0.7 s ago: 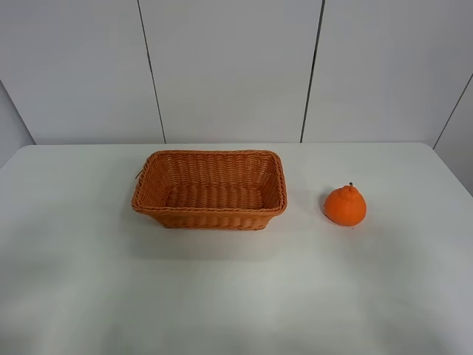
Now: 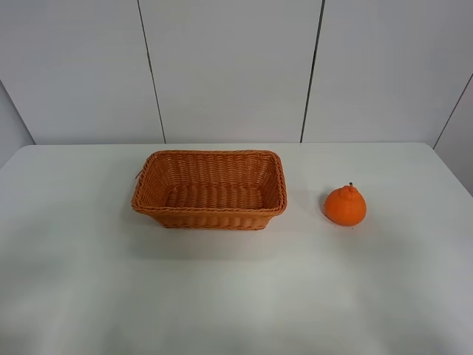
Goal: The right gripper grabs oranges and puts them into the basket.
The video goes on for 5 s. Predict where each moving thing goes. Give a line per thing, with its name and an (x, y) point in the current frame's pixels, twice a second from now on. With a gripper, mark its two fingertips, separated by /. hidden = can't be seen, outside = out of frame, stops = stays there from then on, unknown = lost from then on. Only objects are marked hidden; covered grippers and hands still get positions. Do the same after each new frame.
orange with a stem: (345, 206) (345, 206) (345, 206) (349, 199) (357, 184) (364, 168) (334, 149) (281, 131) (224, 166) (219, 178) (217, 183)
black right gripper: outside outside (336, 180)/(383, 176) (339, 185)/(380, 181) (350, 178)/(378, 172) (361, 172)/(376, 163) (331, 156)/(341, 146) (279, 137)/(288, 127) (221, 169)/(232, 159) (207, 171)/(236, 159) (231, 157)/(269, 147)

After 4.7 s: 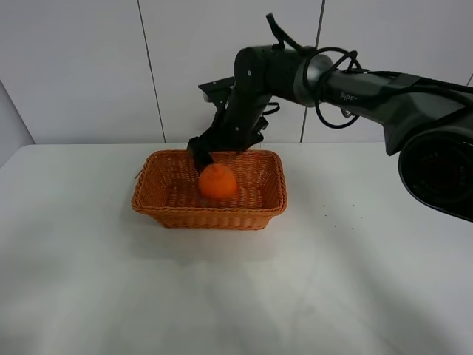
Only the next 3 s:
black right gripper: (202, 172)/(238, 159) (247, 149)/(287, 140) (293, 126)/(336, 120) (339, 103)/(385, 101) (398, 164)/(445, 154) outside outside

